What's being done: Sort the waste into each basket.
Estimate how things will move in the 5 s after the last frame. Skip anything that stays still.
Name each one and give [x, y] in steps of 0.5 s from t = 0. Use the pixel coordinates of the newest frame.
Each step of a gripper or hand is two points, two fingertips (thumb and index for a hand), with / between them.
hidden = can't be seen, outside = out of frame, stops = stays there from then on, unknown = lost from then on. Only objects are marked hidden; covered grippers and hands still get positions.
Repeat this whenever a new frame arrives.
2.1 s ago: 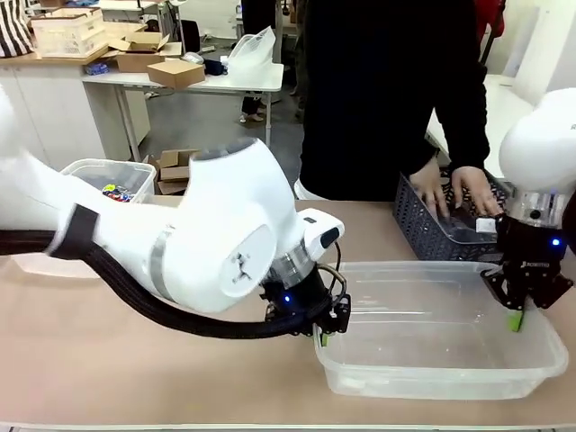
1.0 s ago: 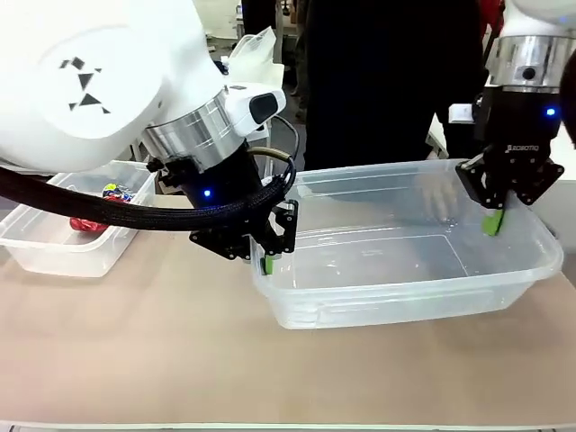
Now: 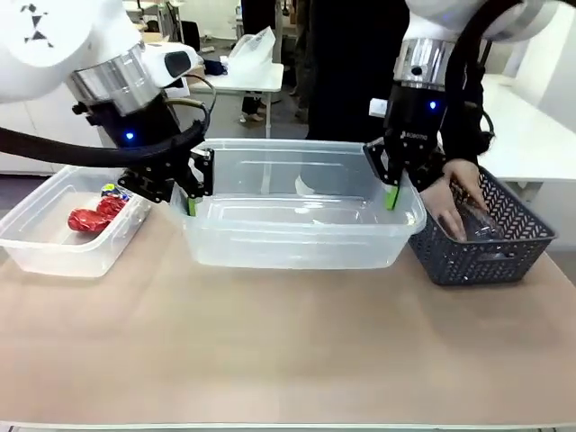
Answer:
large clear plastic bottle: [476, 221] [461, 200] [447, 178] [384, 153] [290, 127] [287, 195] [291, 207] [293, 217] stops
small plastic bottle with blue cap: [445, 225] [443, 223] [442, 220] [441, 219] [439, 218] [453, 158] [349, 97] [295, 166] [269, 198] [264, 205] [263, 207]
clear plastic cup: [471, 240] [471, 240] [471, 240] [471, 240] [471, 240] [471, 240] [471, 240] [467, 240] [403, 181] [297, 83] [304, 117]
hand on the left: [455, 212]/[465, 239] [454, 188]/[458, 212] [453, 164]/[450, 184] [377, 133]/[381, 156] [250, 97]/[270, 128] [281, 105]/[298, 123] [331, 95]/[337, 110] [264, 106]/[274, 120] [255, 91]/[259, 116] [286, 58]/[276, 103] [302, 109]/[268, 136]
hand on the right: [446, 184]/[485, 209] [448, 168]/[476, 191] [449, 153]/[468, 173] [441, 166]/[457, 187] [427, 197]/[445, 223] [439, 146]/[450, 171] [434, 135]/[440, 139] [436, 201]/[459, 212] outside outside outside

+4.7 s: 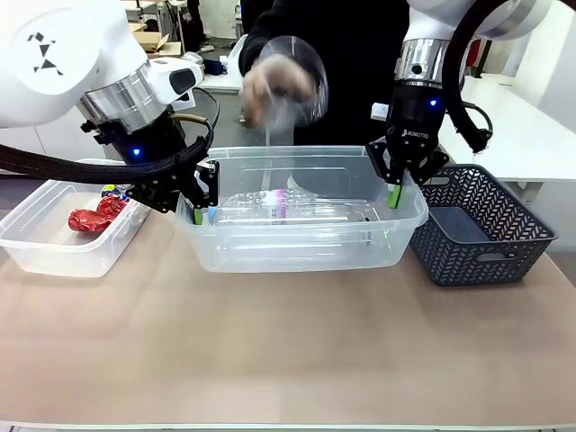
clear plastic bin: [301, 209] [301, 209] [301, 209] [301, 209] [305, 197] [303, 180] [300, 162] [300, 157] [301, 157] [301, 157] [304, 164]
large clear plastic bottle: [293, 220] [293, 220] [293, 220] [293, 220] [296, 210] [296, 192] [294, 173] [293, 167] [294, 167] [295, 167] [301, 175]
small plastic bottle with blue cap: [263, 206] [263, 208] [263, 210] [263, 210] [266, 199] [267, 182] [268, 164] [268, 158] [269, 158] [270, 158] [275, 165]
clear plastic cup: [290, 85] [314, 138] [333, 181] [333, 181] [334, 172] [332, 159] [329, 146] [328, 140] [329, 140] [329, 140] [330, 148]
hand on the left: [311, 90]/[263, 121] [297, 121]/[271, 146] [284, 143]/[276, 166] [241, 129]/[273, 166] [231, 125]/[274, 166] [236, 122]/[269, 160] [243, 118]/[263, 153] [243, 115]/[262, 149] [244, 115]/[263, 149] [244, 114]/[263, 149] [248, 120]/[268, 155]
hand on the right: outside outside [375, 139]/[374, 162] [372, 123]/[359, 166] [366, 122]/[357, 165] [363, 121]/[356, 160] [360, 120]/[354, 155] [359, 118]/[353, 152] [360, 118]/[354, 152] [360, 118]/[354, 153] [367, 122]/[355, 162]
robot's left gripper: [202, 224]/[199, 224] [202, 224]/[199, 224] [202, 224]/[199, 224] [202, 224]/[199, 224] [206, 217]/[203, 218] [220, 162]/[217, 162] [222, 165]/[220, 165] [223, 163]/[220, 163] [223, 163]/[220, 163] [236, 158]/[212, 162] [240, 158]/[211, 162]
robot's right gripper: [394, 208]/[392, 208] [394, 208]/[392, 208] [394, 208]/[392, 208] [394, 208]/[392, 208] [394, 201]/[393, 201] [385, 159]/[384, 159] [376, 163]/[375, 163] [378, 161]/[376, 161] [378, 161]/[376, 161] [389, 160]/[367, 157] [391, 156]/[365, 152]

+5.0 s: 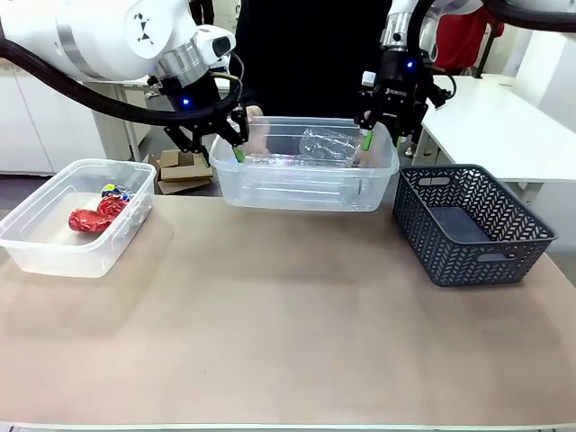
clear plastic bin: [304, 164] [304, 166] [301, 167] [301, 172] [306, 174] [289, 147] [212, 194] [186, 215] [181, 220] stops
large clear plastic bottle: [301, 175] [301, 177] [299, 179] [299, 185] [303, 187] [280, 156] [200, 192] [176, 208] [172, 211] stops
small plastic bottle with blue cap: [275, 165] [275, 166] [274, 168] [274, 174] [278, 175] [278, 147] [233, 191] [213, 212] [206, 219] stops
clear plastic cup: [330, 148] [330, 149] [327, 150] [326, 155] [330, 158] [307, 132] [228, 201] [202, 230] [196, 239] stops
hand on the left: [248, 120]/[268, 155] [248, 122]/[269, 156] [246, 124]/[267, 157] [247, 129]/[267, 162] [253, 131]/[269, 164] [256, 113]/[246, 123] [226, 146]/[211, 149] outside outside [250, 194]/[245, 202] [262, 195]/[255, 203]
hand on the right: [367, 122]/[355, 162] [367, 123]/[355, 164] [364, 125]/[351, 166] [361, 129]/[349, 170] [365, 132]/[354, 173] [347, 122]/[333, 173] [333, 143]/[323, 165] [358, 177]/[357, 187] [376, 192]/[378, 202] [379, 191]/[381, 201] [386, 197]/[390, 204]
robot's left gripper: [240, 158]/[211, 162] [233, 151]/[190, 159] [234, 153]/[190, 161] [234, 152]/[191, 160] [242, 144]/[196, 157] [219, 186]/[164, 197] [213, 206]/[160, 216] [156, 100]/[128, 156] [35, 20]/[39, 111] [46, 22]/[47, 114] [43, 21]/[45, 113]
robot's right gripper: [391, 156]/[365, 152] [406, 153]/[365, 146] [405, 155]/[364, 148] [405, 155]/[364, 148] [411, 152]/[368, 145] [461, 213]/[408, 196] [479, 249]/[425, 229] [518, 224]/[485, 177] outside outside outside

